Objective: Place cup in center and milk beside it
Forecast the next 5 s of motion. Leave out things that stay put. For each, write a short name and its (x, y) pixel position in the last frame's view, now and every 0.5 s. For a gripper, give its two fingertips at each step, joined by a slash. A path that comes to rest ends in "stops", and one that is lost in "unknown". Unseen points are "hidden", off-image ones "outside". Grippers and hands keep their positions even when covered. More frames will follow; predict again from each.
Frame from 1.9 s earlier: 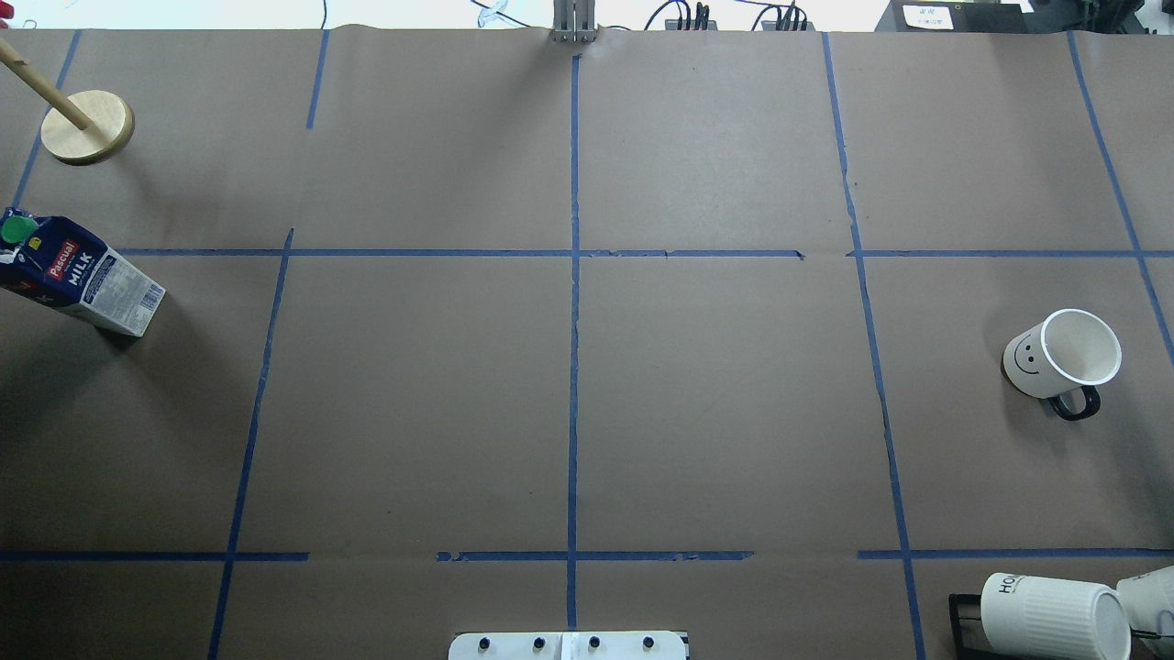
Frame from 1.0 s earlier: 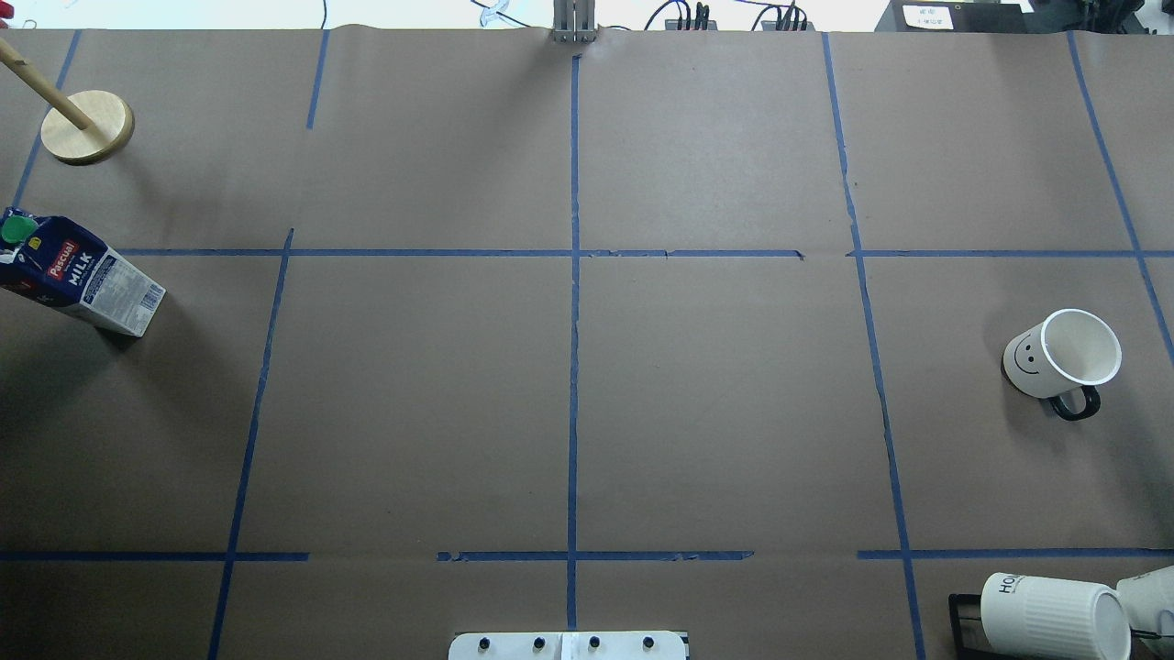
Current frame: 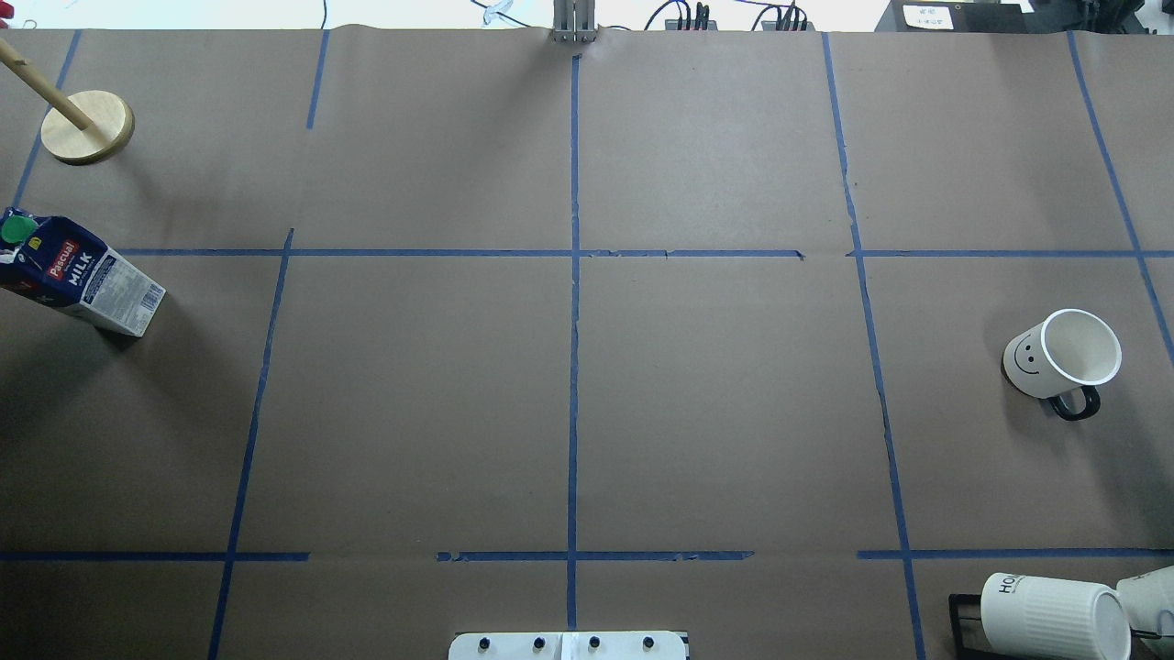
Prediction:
white mug with black handle: (1062, 358) (1062, 358) (1058, 357) (969, 341) (797, 311) (598, 286) (578, 292) (582, 291) (590, 289) stops
robot's right gripper: outside (1099, 325)/(1159, 317) (1086, 346)/(1119, 341) (1053, 327)/(1057, 326) (848, 298)/(852, 298) (640, 285)/(644, 286) (609, 290)/(614, 290) (617, 289)/(621, 289) (625, 284)/(630, 284) (612, 273)/(665, 278) (711, 271)/(781, 279)

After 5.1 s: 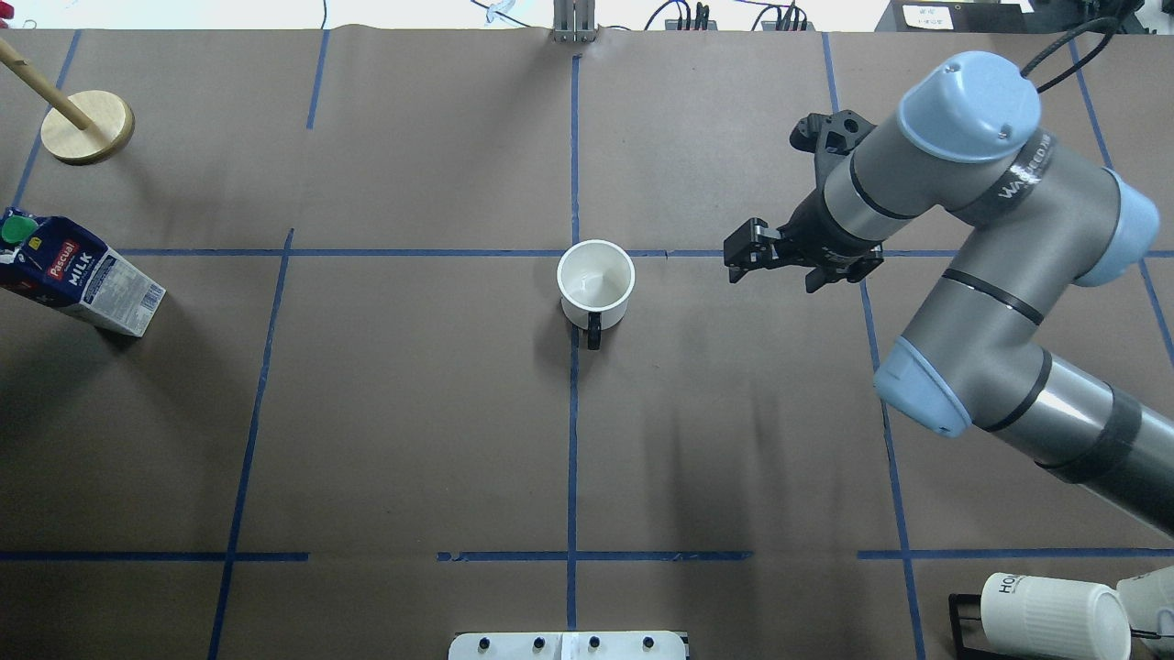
blue and white milk carton: (79, 273) (79, 273) (79, 273) (85, 265) (148, 236) (338, 254) (476, 291) (497, 283) (519, 274) stops
robot's left gripper: outside outside/(48, 261) (14, 253)/(80, 264) (37, 259)/(82, 267) (92, 213)/(123, 213) (329, 253)/(361, 245) (470, 270)/(503, 263) (499, 255)/(531, 249) (501, 258)/(534, 251) (494, 262)/(544, 252) (423, 241)/(500, 226)
robot's right gripper: (732, 276)/(802, 284) (747, 279)/(816, 288) (749, 280)/(819, 288) (748, 279)/(817, 288) (785, 277)/(855, 285) (872, 276)/(944, 280) (901, 277)/(973, 279) (904, 279)/(976, 281) (903, 280)/(975, 282) (903, 280)/(975, 282) (918, 271)/(991, 273)

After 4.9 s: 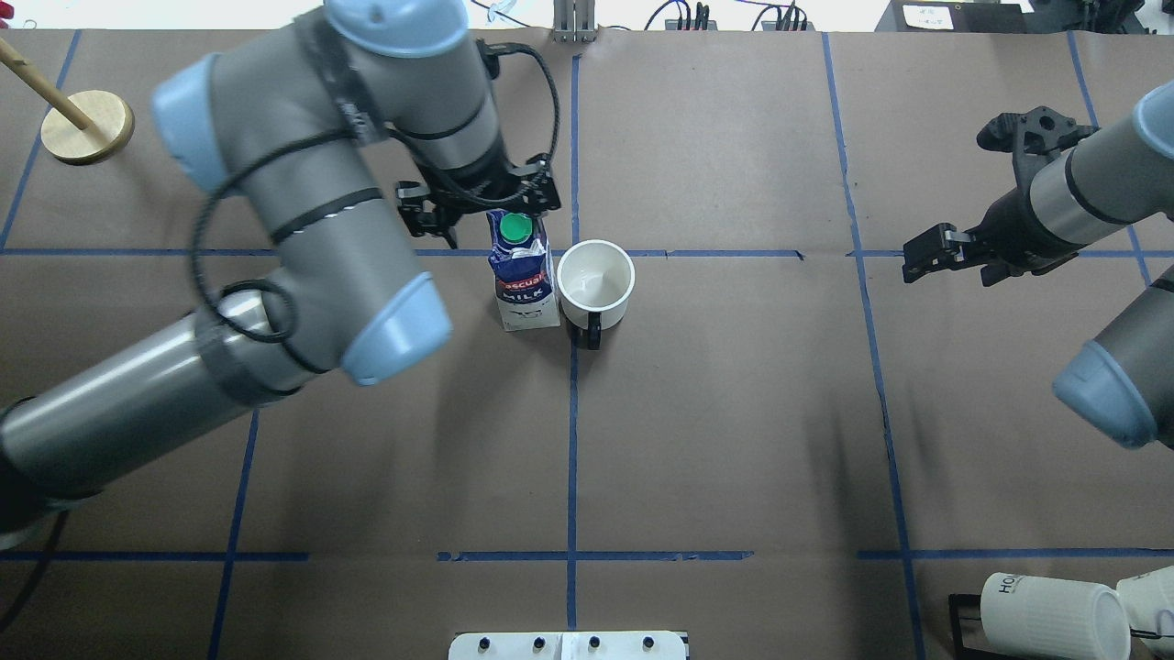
robot's left gripper: (458, 247)/(533, 232) (243, 225)/(322, 223) outside/(37, 220) outside outside outside outside outside outside outside outside
robot's right gripper: (908, 275)/(980, 277) (1001, 258)/(1074, 257) (1169, 242)/outside outside outside outside stops

